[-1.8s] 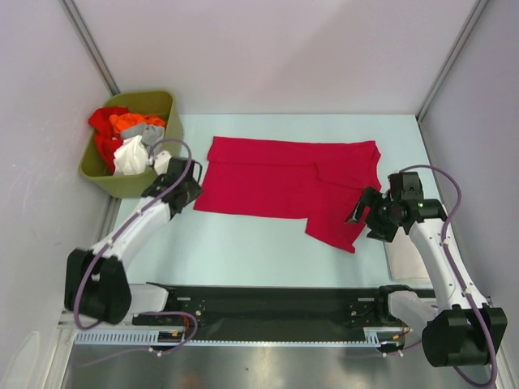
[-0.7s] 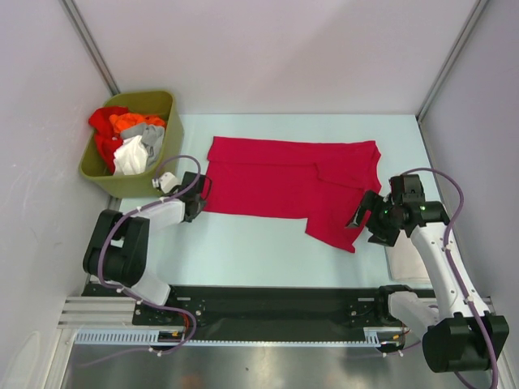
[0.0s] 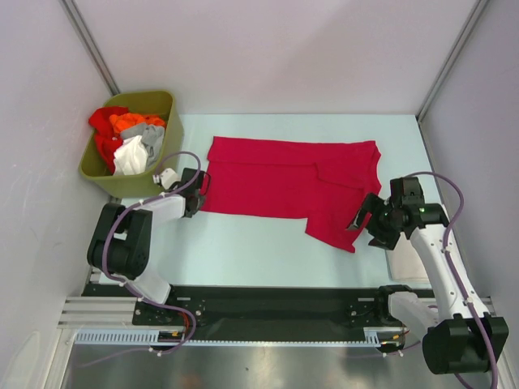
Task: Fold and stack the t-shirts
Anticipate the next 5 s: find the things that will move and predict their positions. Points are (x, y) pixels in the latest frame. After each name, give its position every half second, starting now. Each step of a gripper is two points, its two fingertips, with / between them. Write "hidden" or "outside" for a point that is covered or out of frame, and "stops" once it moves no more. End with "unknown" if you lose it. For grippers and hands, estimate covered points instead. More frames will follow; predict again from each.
crimson t-shirt: (297, 184) (297, 184) (297, 184) (297, 184) (298, 186) (297, 180) (296, 173) (295, 169) stops
robot's left gripper: (194, 205)/(194, 205) (197, 205)/(197, 205) (199, 206)/(199, 206) (200, 206)/(200, 206) (197, 209)/(197, 209) (200, 178)/(200, 178) (200, 171)/(200, 171) (201, 170)/(201, 170) (202, 165)/(202, 165) stops
robot's right gripper: (348, 228)/(369, 242) (350, 251)/(361, 261) (346, 245)/(353, 255) (349, 245)/(353, 252) (360, 250)/(360, 250) (368, 189)/(368, 189) (364, 153)/(364, 153) (361, 147)/(361, 147) (362, 146)/(362, 146) (364, 149)/(364, 149) (369, 153)/(369, 153)

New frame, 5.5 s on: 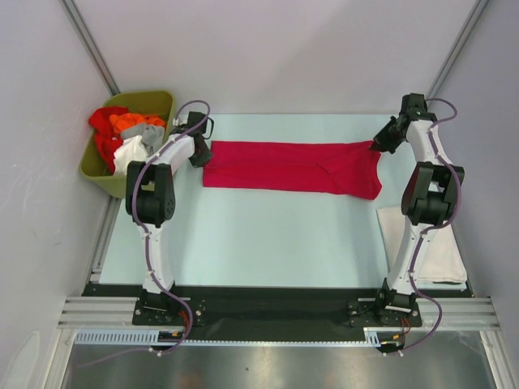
robot's left gripper: (203, 165)/(203, 165) (199, 167)/(207, 164) (212, 153)/(227, 150) (235, 175)/(242, 174) (230, 175)/(236, 173) (227, 177)/(233, 175) (225, 178)/(232, 176) (225, 176)/(232, 174) (222, 177)/(229, 175) (220, 181)/(227, 179) (249, 170)/(259, 166)
robot's right gripper: (371, 149)/(371, 149) (365, 146)/(365, 146) (373, 159)/(393, 172) (367, 183)/(379, 188) (366, 184)/(367, 184) (373, 176)/(373, 176) (373, 172)/(392, 181) (369, 183)/(385, 195) (382, 193)/(382, 193) (385, 181)/(402, 189) (362, 150)/(375, 161)

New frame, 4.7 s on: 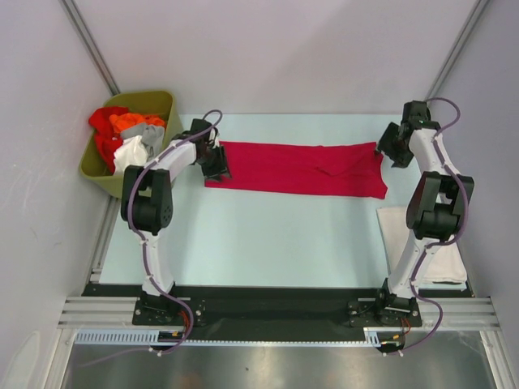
robot's left gripper: (223, 181)/(232, 178) (292, 165)/(300, 160) (323, 180)/(329, 173) (328, 176)/(333, 170) (331, 180)/(336, 174) (331, 179)/(335, 174) (333, 171)/(333, 171) (331, 170)/(331, 170) (325, 169)/(325, 169) (324, 169)/(324, 169) (321, 172)/(321, 172)
robot's right gripper: (376, 157)/(392, 166) (360, 151)/(371, 161) (361, 148)/(371, 157) (360, 149)/(369, 158) (358, 151)/(366, 158) (356, 152)/(364, 159) (356, 155)/(363, 161) (359, 154)/(360, 155) (358, 143)/(358, 143) (354, 143)/(354, 143) (354, 152)/(354, 152)

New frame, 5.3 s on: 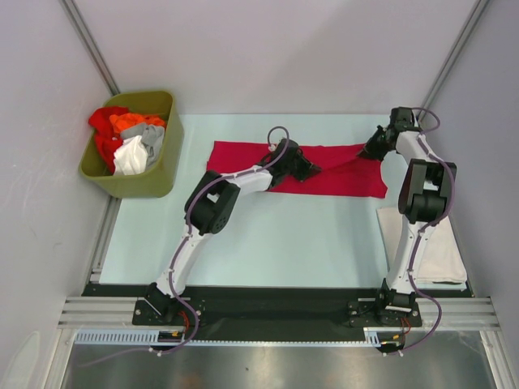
crimson t-shirt: (297, 169) (297, 169) (297, 169) (297, 169) (297, 169) (297, 169) (297, 169) (296, 168) (300, 162) (305, 157) (306, 157)
robot's left gripper: (320, 169)/(320, 169) (322, 174)/(322, 174) (319, 181)/(320, 180) (328, 165)/(331, 162) (298, 165)/(305, 161) (250, 170)/(259, 168) (235, 187)/(244, 185) (232, 189)/(241, 186) (233, 189)/(242, 186) (226, 193)/(236, 191) (221, 188)/(232, 185)
robot's right gripper: (358, 156)/(358, 156) (362, 164)/(362, 164) (365, 175)/(369, 178) (352, 160)/(358, 165) (353, 156)/(367, 166) (359, 169)/(376, 189) (359, 183)/(370, 202) (367, 181)/(374, 195) (379, 160)/(379, 160) (385, 142)/(398, 157) (329, 178)/(342, 192)

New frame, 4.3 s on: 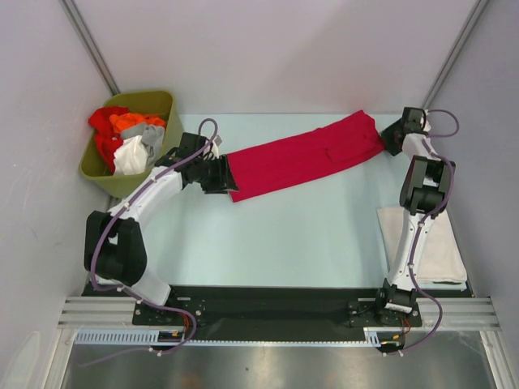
crimson t-shirt: (305, 157) (306, 157) (307, 156) (307, 156) (307, 156) (307, 156) (307, 160) (313, 181) (319, 194) (319, 194) (316, 199)
robot's left gripper: (227, 191)/(237, 189) (225, 196)/(235, 194) (218, 195)/(228, 192) (211, 188)/(221, 183) (207, 190)/(218, 186) (207, 190)/(218, 186) (205, 192)/(219, 187) (221, 204)/(234, 200) (250, 231)/(262, 232) (259, 235)/(262, 236) (259, 240)/(259, 240)
robot's right gripper: (381, 139)/(387, 149) (376, 155)/(392, 174) (279, 188)/(290, 201) (242, 191)/(249, 204) (240, 196)/(244, 204) (242, 196)/(245, 203) (249, 204)/(249, 204) (291, 250)/(291, 250) (316, 267)/(316, 268) (329, 235)/(341, 243) (367, 166)/(378, 178)

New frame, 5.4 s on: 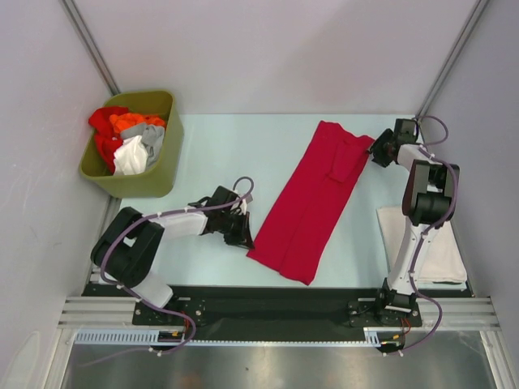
robot's left gripper: (254, 248)/(254, 248) (253, 253)/(253, 253) (266, 254)/(266, 254) (272, 257)/(278, 256) (266, 252)/(276, 253) (267, 259)/(276, 260) (269, 263)/(276, 263) (296, 244)/(302, 246) (317, 262)/(320, 263) (312, 264)/(315, 265) (308, 260)/(315, 262)
robot's right gripper: (366, 152)/(373, 159) (358, 145)/(359, 146) (341, 128)/(341, 128) (337, 116)/(347, 129) (361, 147)/(379, 161) (334, 244)/(349, 254) (333, 262)/(344, 272) (338, 261)/(348, 269) (340, 261)/(340, 261) (338, 268)/(338, 268) (342, 267)/(344, 269)

